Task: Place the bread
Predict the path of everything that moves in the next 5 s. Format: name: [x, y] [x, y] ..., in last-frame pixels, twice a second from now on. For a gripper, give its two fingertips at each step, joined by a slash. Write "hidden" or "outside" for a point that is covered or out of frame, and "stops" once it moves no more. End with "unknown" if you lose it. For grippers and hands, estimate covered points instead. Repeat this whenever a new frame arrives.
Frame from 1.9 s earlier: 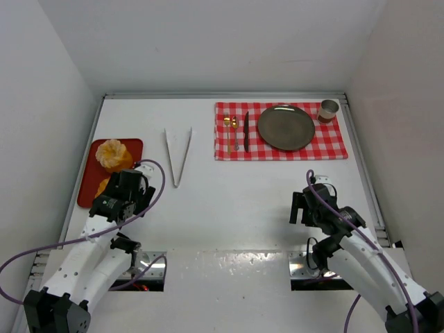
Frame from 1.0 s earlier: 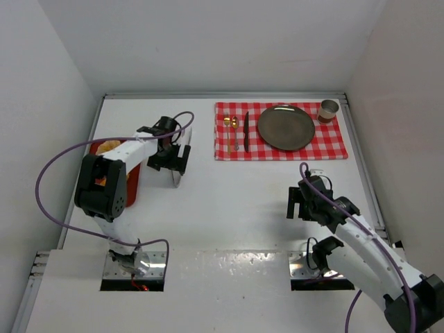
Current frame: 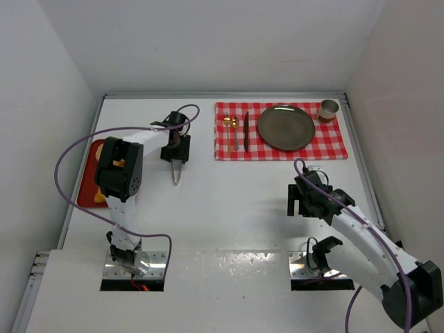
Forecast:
metal tongs: [178, 153] [148, 125] [93, 122] [81, 153] [88, 164] [96, 165] [88, 139] [187, 102] [245, 95] [255, 113] [257, 114]
round bread bun: [114, 156] [114, 156] [114, 156] [114, 156] [114, 156] [115, 154] [111, 132] [212, 104] [273, 92] [278, 111] [278, 114]
robot's left gripper: [170, 160]/[183, 161] [160, 133]/[171, 136] [91, 129]/[108, 130] [75, 163]/[91, 160] [80, 170]/[95, 166] [93, 176]/[100, 173] [84, 150]/[89, 148] [175, 104]/[179, 105] [239, 98]/[242, 100] [249, 119]/[254, 121] [247, 115]/[258, 121]

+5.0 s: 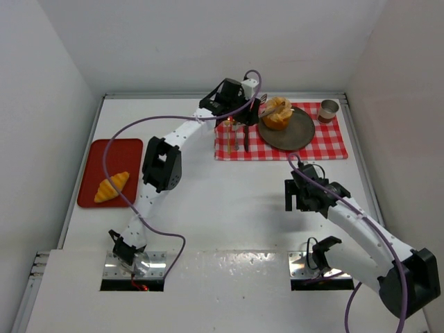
metal tongs: [257, 114] [248, 89] [122, 135] [91, 180] [91, 187] [93, 189] [90, 189] [88, 159] [194, 114] [248, 127] [269, 134]
striped croissant: [112, 187] [112, 187] [112, 187] [112, 187] [112, 187] [112, 187] [109, 186] [105, 158] [215, 115] [269, 126] [290, 133]
robot's left gripper: [247, 114]/[258, 120] [238, 92]/[250, 98] [110, 130]/[124, 136] [77, 185]/[92, 188] [74, 188]/[88, 195] [74, 189]/[88, 195] [80, 192]/[86, 195] [76, 164]/[83, 167] [185, 108]/[190, 113] [260, 133]/[263, 139] [267, 133]/[271, 139]
robot's right gripper: [291, 205]/[315, 204] [291, 203]/[315, 203] [279, 208]/[300, 202] [269, 213]/[288, 203] [267, 214]/[286, 204] [265, 215]/[284, 203] [264, 214]/[283, 203] [265, 213]/[284, 202] [294, 205]/[318, 205] [302, 210]/[326, 210] [302, 211]/[326, 209]

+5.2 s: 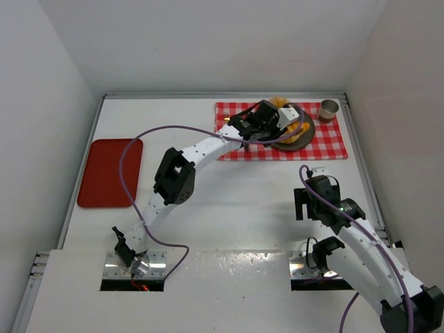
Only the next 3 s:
metal tongs: [271, 133] [270, 129] [203, 87] [174, 135] [178, 152] stops
robot's left gripper: [268, 132]/[273, 139] [269, 125]/[277, 135] [197, 91]/[208, 94] [171, 149]/[181, 149] [170, 160]/[184, 159] [168, 145]/[185, 149] [140, 165]/[160, 174]

